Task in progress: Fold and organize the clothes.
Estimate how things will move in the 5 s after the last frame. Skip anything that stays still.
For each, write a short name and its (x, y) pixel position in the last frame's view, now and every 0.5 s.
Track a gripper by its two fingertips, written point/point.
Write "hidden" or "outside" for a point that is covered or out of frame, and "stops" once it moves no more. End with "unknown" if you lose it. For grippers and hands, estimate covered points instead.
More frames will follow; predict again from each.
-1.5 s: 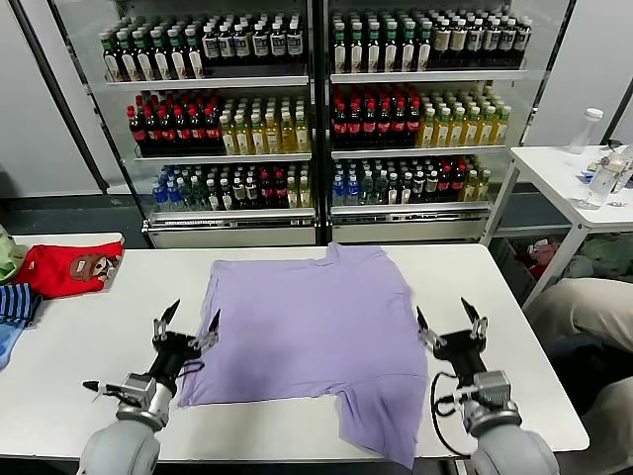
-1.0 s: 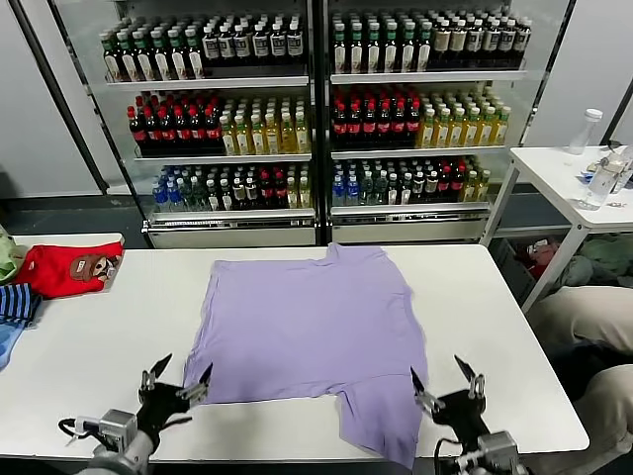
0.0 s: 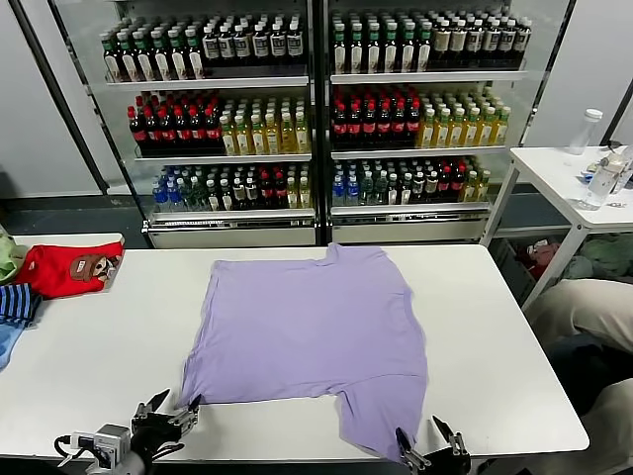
purple T-shirt: (315, 336) (316, 339) (318, 342) (315, 338) (313, 334) (313, 331) (313, 330) (313, 330) (313, 330) (313, 332) (314, 356)
robot's left gripper: (168, 394)/(199, 398) (190, 397)/(197, 397) (195, 406)/(197, 406) (170, 422)/(172, 422) (181, 370)/(184, 370) (197, 345)/(199, 345) (186, 341)/(200, 342) (170, 354)/(207, 356) (178, 366)/(205, 367) (191, 372)/(195, 372) (181, 395)/(188, 396)
robot's right gripper: (426, 424)/(402, 431) (412, 424)/(409, 425) (433, 425)/(429, 426) (431, 414)/(428, 416) (429, 366)/(426, 367) (419, 349)/(416, 350) (422, 348)/(402, 351) (439, 371)/(400, 377) (427, 380)/(407, 383) (428, 385)/(425, 386) (442, 401)/(428, 404)

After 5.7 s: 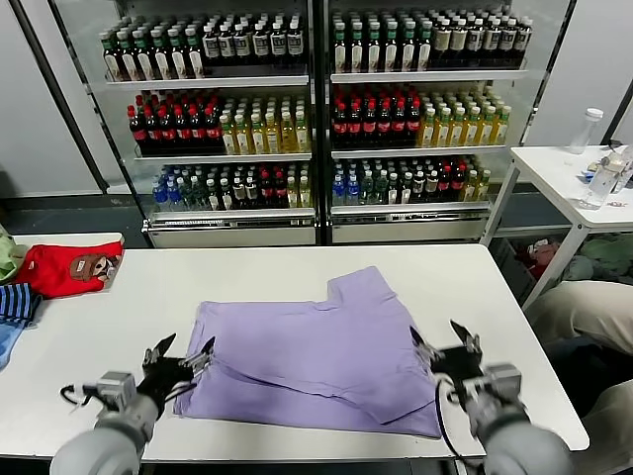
purple T-shirt: (314, 360) (314, 360) (314, 360) (314, 360) (314, 360) (312, 362) (310, 364) (309, 369) (308, 373) stops
robot's left gripper: (174, 336)/(213, 338) (181, 302)/(216, 305) (179, 302)/(211, 306) (182, 301)/(211, 304) (199, 305)/(208, 306) (197, 303)/(199, 303) (195, 314)/(197, 314) (194, 331)/(196, 331) (193, 336)/(195, 336) (185, 340)/(193, 342) (171, 343)/(203, 346)
robot's right gripper: (440, 303)/(400, 309) (408, 263)/(374, 264) (390, 264)/(359, 266) (385, 268)/(360, 269) (375, 269)/(368, 269) (380, 261)/(378, 261) (397, 281)/(394, 281) (399, 311)/(396, 312) (405, 321)/(402, 321) (412, 335)/(399, 337) (429, 339)/(392, 346)

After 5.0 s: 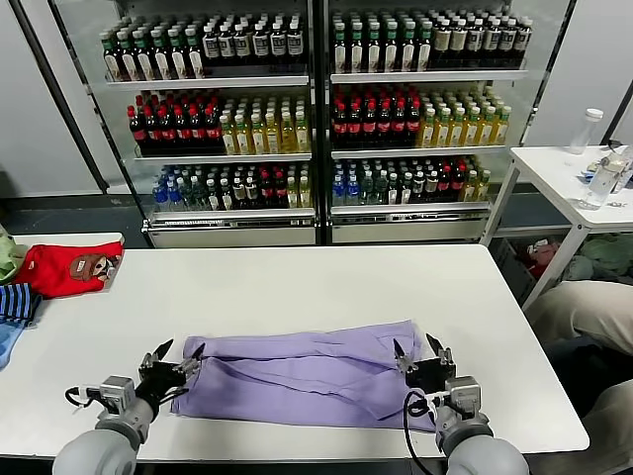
purple T-shirt: (307, 378) (307, 378) (307, 378) (298, 377) (245, 370) (215, 364) (253, 365) stops
robot's left gripper: (171, 343)/(203, 346) (176, 354)/(214, 352) (184, 362)/(212, 360) (201, 361)/(207, 361) (120, 335)/(123, 335) (134, 316)/(138, 315) (245, 321)/(248, 321) (278, 322)/(290, 322) (217, 318)/(253, 318) (184, 359)/(222, 356) (200, 360)/(220, 358)
robot's right gripper: (429, 339)/(392, 346) (433, 342)/(391, 350) (431, 343)/(389, 352) (431, 344)/(389, 353) (429, 343)/(388, 353) (431, 341)/(389, 350) (441, 332)/(397, 342) (443, 327)/(398, 336) (437, 324)/(393, 334) stops

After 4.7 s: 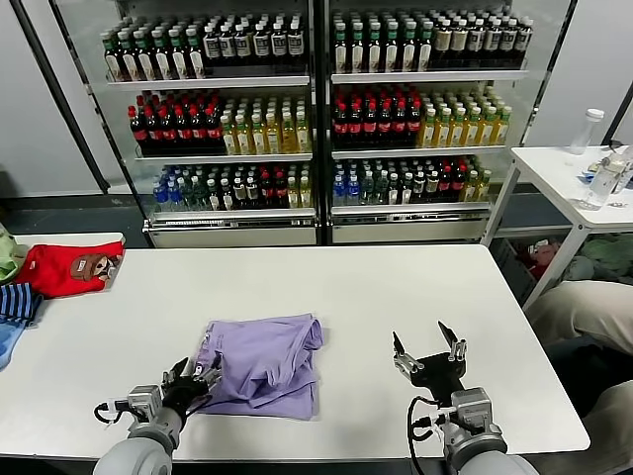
purple T-shirt: (256, 367) (256, 367) (232, 360) (191, 348) (197, 343) (251, 350) (265, 356) (265, 356) (286, 354) (312, 350) (328, 349)
robot's left gripper: (187, 362)/(220, 359) (206, 360)/(217, 358) (162, 335)/(164, 335) (79, 305)/(82, 305) (240, 324)/(243, 324) (244, 290)/(266, 290) (157, 289)/(204, 296) (150, 296)/(197, 304) (154, 300)/(200, 306) (152, 303)/(197, 309) (170, 306)/(214, 315)
robot's right gripper: (438, 325)/(394, 336) (437, 324)/(393, 335) (435, 323)/(391, 334) (435, 323)/(391, 334) (437, 325)/(393, 335) (436, 317)/(393, 329) (382, 320)/(343, 328) (340, 342)/(307, 346) (320, 347)/(309, 348) (343, 332)/(340, 332) (390, 320)/(379, 322)

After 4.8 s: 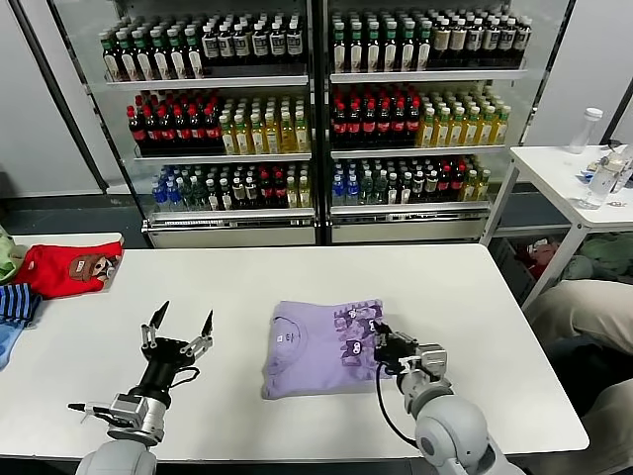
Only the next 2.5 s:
robot's left gripper: (166, 305)/(210, 313) (175, 305)/(218, 315) (176, 301)/(219, 312) (174, 297)/(217, 306) (181, 287)/(223, 297) (184, 282)/(225, 292)
robot's right gripper: (377, 323)/(373, 324) (415, 311)/(390, 316) (448, 300)/(406, 308) (473, 282)/(429, 291) (485, 272)/(441, 281) (484, 271)/(441, 280)

